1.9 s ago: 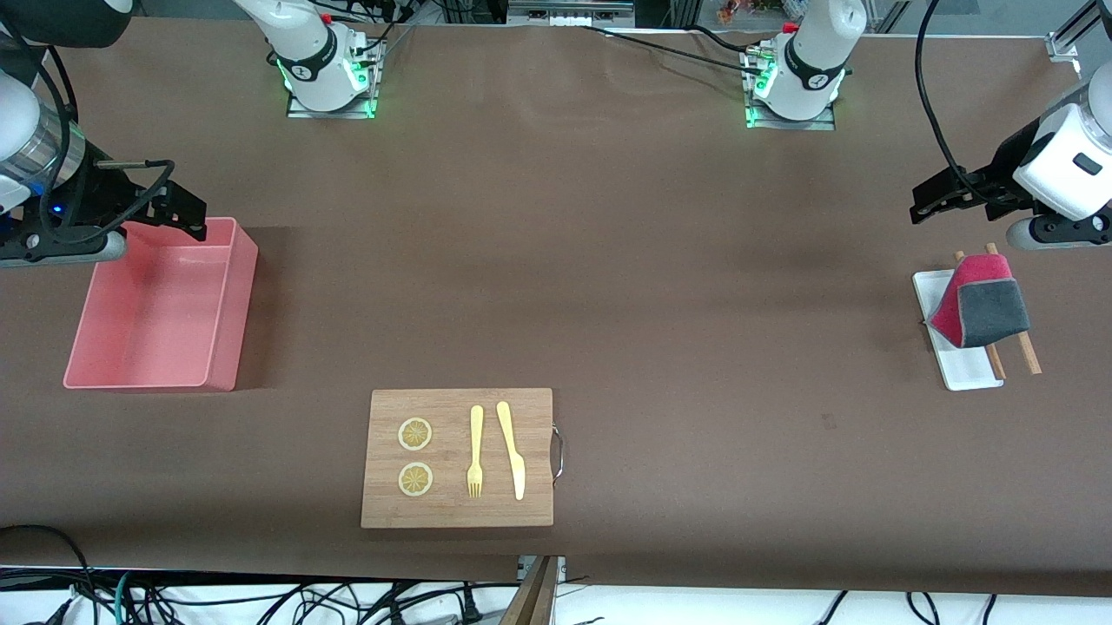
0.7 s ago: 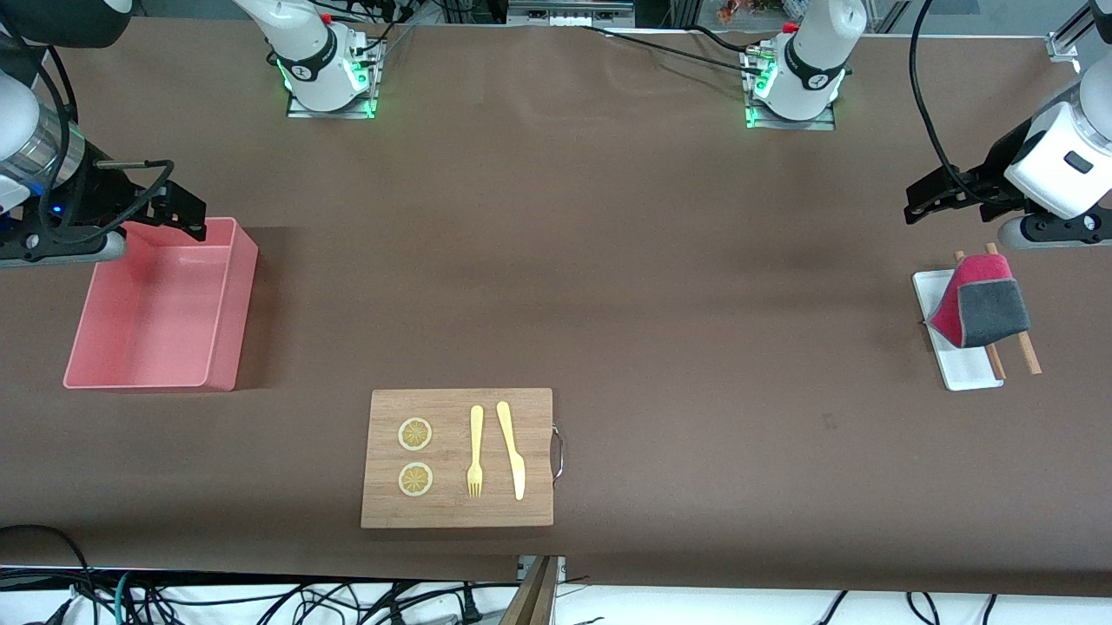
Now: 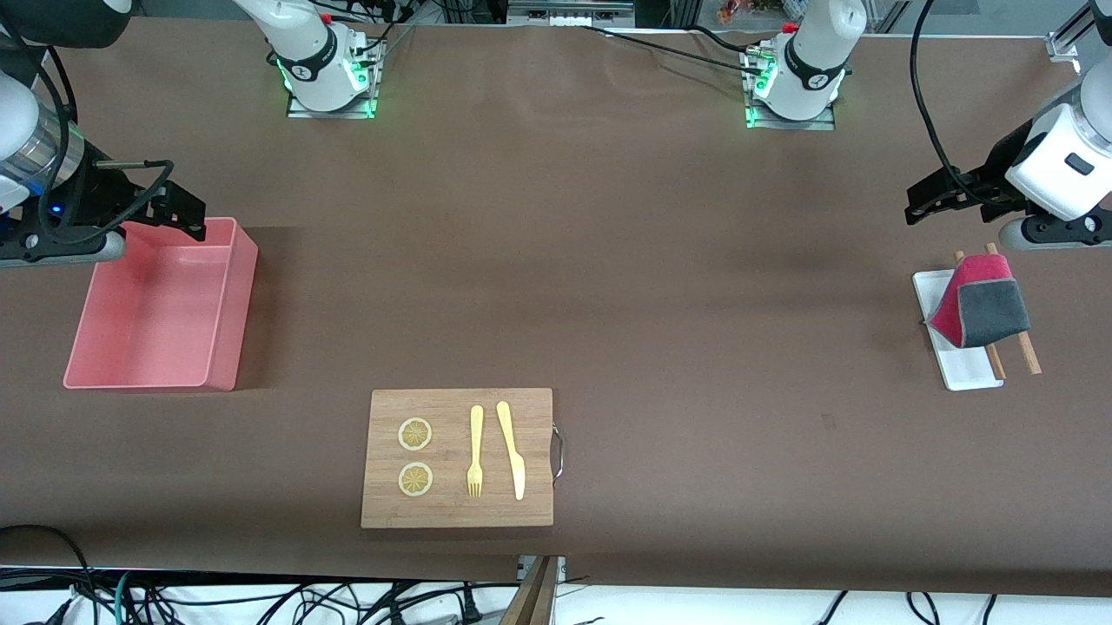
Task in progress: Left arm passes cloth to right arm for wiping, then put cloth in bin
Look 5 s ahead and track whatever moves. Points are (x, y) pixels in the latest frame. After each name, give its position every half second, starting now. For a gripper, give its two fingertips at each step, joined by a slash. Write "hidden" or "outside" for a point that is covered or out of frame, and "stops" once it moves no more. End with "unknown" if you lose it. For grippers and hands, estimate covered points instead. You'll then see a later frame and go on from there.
robot's left gripper: (910, 217)/(979, 214) (910, 217)/(980, 214) (910, 217)/(980, 214) (910, 217)/(980, 214) (910, 217)/(980, 214) (910, 217)/(980, 214) (910, 217)/(980, 214) (919, 234)/(988, 229) (948, 256)/(1021, 247) (1019, 288)/(1079, 273) (1005, 311)/(1053, 296)

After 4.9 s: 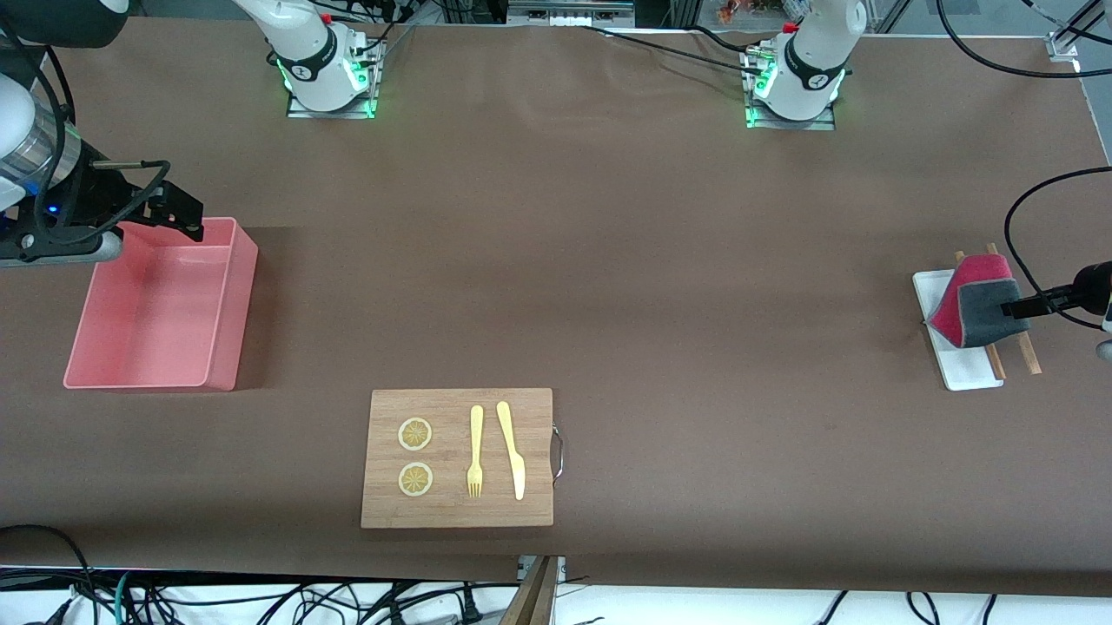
grey and pink cloth: (980, 302) (980, 302) (980, 302) (982, 303) (982, 300) (979, 284) (970, 269) (809, 279) (653, 286) (534, 283) (500, 280)
robot's left gripper: (1006, 310)/(1054, 294) (1000, 319)/(1042, 307) (1007, 316)/(1026, 312) (1021, 316)/(1023, 316) (1021, 314)/(1023, 314) (1049, 280)/(1051, 280) (1007, 276)/(1009, 276) (853, 272)/(855, 272) (663, 296)/(665, 295) (545, 284)/(547, 283) (492, 282)/(493, 281)
robot's right gripper: (124, 238)/(197, 235) (124, 238)/(197, 235) (124, 238)/(197, 235) (124, 239)/(197, 235) (122, 239)/(195, 235) (120, 239)/(193, 235) (120, 239)/(193, 235) (120, 239)/(193, 236) (121, 240)/(194, 237) (152, 258)/(220, 252) (229, 283)/(287, 277)

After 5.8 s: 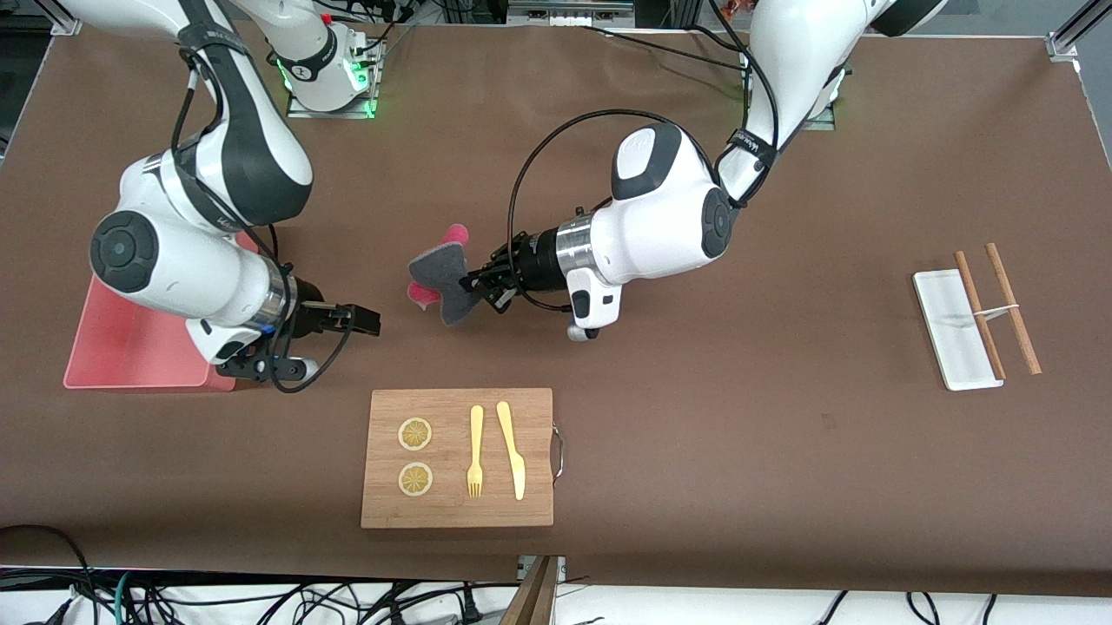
robot's right gripper: (323, 326)/(374, 329) (348, 290)/(399, 296) (355, 262)/(404, 271) (376, 254)/(421, 266) (396, 252)/(435, 266) (402, 252)/(437, 264) (400, 262)/(439, 277) (405, 274)/(437, 287) (413, 284)/(441, 294) (421, 280)/(446, 288) (434, 282)/(444, 284)

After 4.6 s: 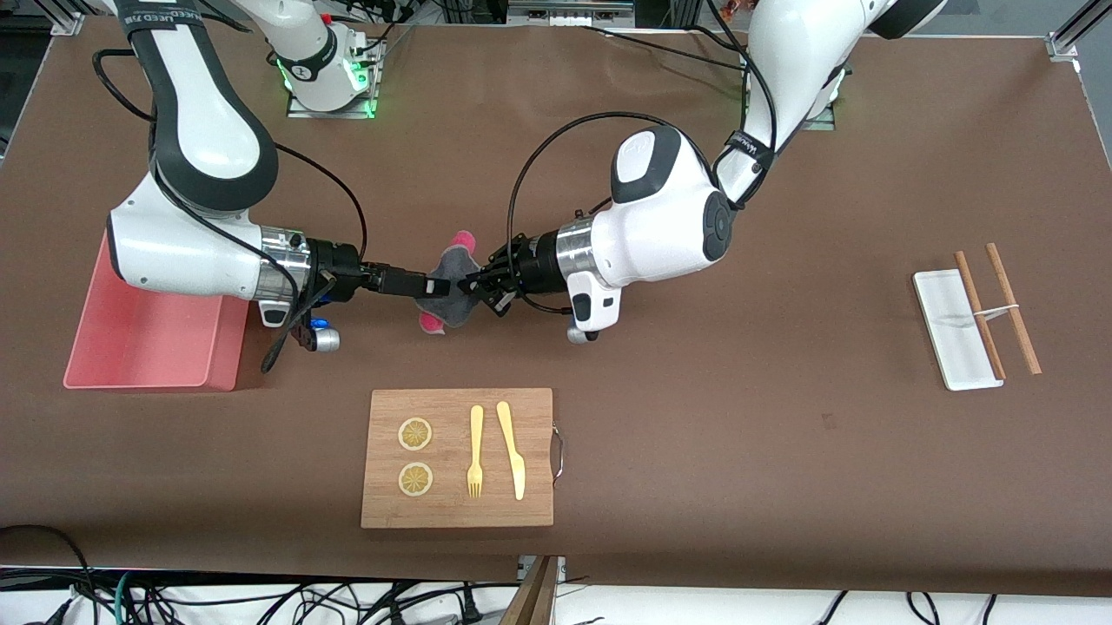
grey and pink cloth: (450, 286) (446, 297) (443, 307) (444, 314) (474, 304) (453, 308) (419, 314) (386, 321) (360, 326) (334, 332) (372, 342)
robot's left gripper: (461, 284)/(462, 282) (461, 284)/(462, 282) (460, 284)/(461, 282) (468, 309)/(485, 274) (644, 303)/(676, 255) (764, 207)/(817, 169) (812, 178)/(876, 151) (866, 201)/(929, 181) (918, 189)/(984, 176) (906, 212)/(973, 204) (915, 212)/(984, 212)
robot's right gripper: (423, 280)/(446, 287) (434, 283)/(442, 285) (433, 284)/(433, 285) (430, 282)/(431, 283) (439, 278)/(440, 278) (483, 281)/(484, 282) (396, 312)/(397, 312) (309, 314)/(309, 314) (243, 315)/(244, 315) (277, 317)/(278, 317) (391, 315)/(392, 315)

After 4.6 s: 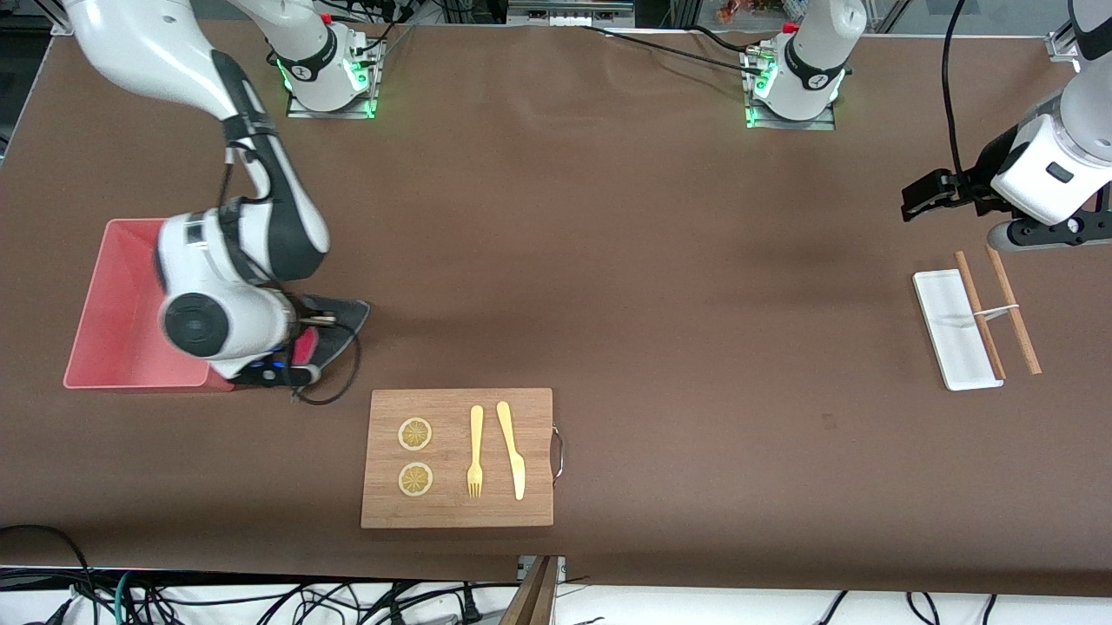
grey and pink cloth: (327, 333) (387, 345) (466, 340) (476, 332) (436, 328) (396, 324) (319, 299) (230, 267) (141, 241) (115, 267) (169, 283)
robot's right gripper: (312, 316)/(313, 316) (414, 315)/(415, 315) (502, 301)/(503, 301) (506, 292)/(507, 292) (394, 308)/(395, 308) (330, 311)/(331, 311) (269, 297)/(270, 297) (172, 242)/(173, 242) (47, 192)/(49, 192) (43, 233)/(44, 233) (120, 267)/(121, 267)

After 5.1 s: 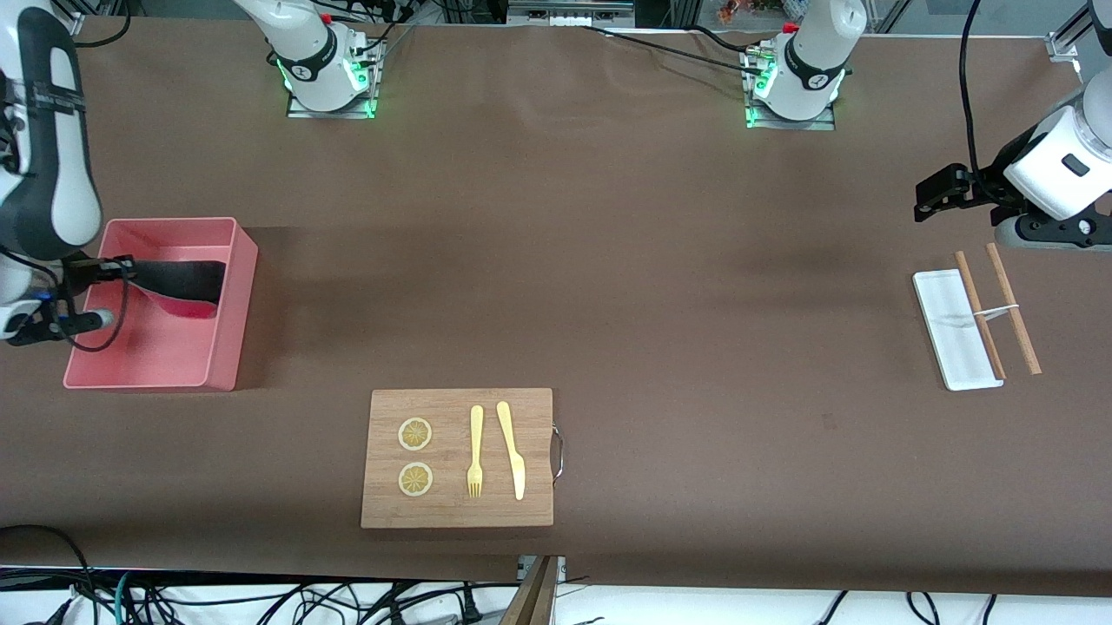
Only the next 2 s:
grey and pink cloth: (179, 285) (187, 296) (193, 304) stops
robot's right gripper: (131, 271)/(132, 271) (165, 302)/(166, 302) (165, 320)/(185, 318) (86, 278)/(143, 266) (15, 259)/(86, 246)

